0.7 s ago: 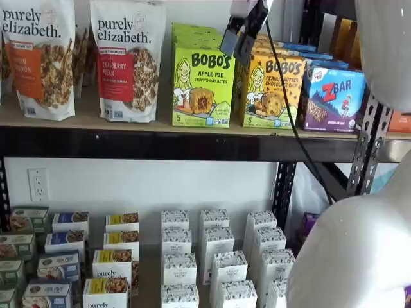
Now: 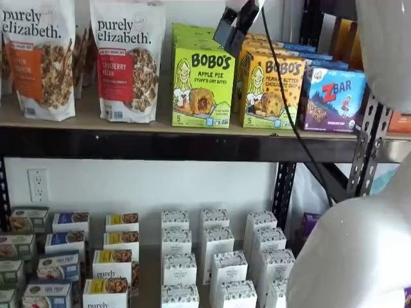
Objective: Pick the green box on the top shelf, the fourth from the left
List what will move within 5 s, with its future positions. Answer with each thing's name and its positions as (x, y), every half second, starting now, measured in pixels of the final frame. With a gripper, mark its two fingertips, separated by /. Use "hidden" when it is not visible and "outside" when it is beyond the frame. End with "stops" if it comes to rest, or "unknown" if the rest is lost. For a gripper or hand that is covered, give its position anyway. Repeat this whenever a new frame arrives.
black two-finger gripper: (232, 54)/(220, 42) (226, 53)/(217, 38) (221, 51)/(214, 33) (219, 52)/(213, 33) (219, 56)/(213, 37) (221, 60)/(214, 41) (221, 65)/(213, 44) (220, 69)/(214, 46) (221, 73)/(216, 48) (221, 75)/(216, 50) (221, 78)/(216, 52)

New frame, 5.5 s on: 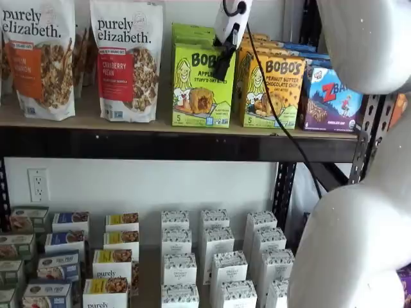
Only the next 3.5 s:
green Bobo's apple pie box: (203, 86) (203, 86) (203, 86) (202, 84) (205, 84) (211, 84) (218, 84) (228, 89)
black two-finger gripper: (218, 79)/(216, 55) (218, 78)/(216, 57) (217, 78)/(216, 62) (217, 77)/(216, 67) (219, 76)/(218, 66) (225, 74)/(224, 64) (233, 72)/(232, 61) (244, 76)/(241, 65)

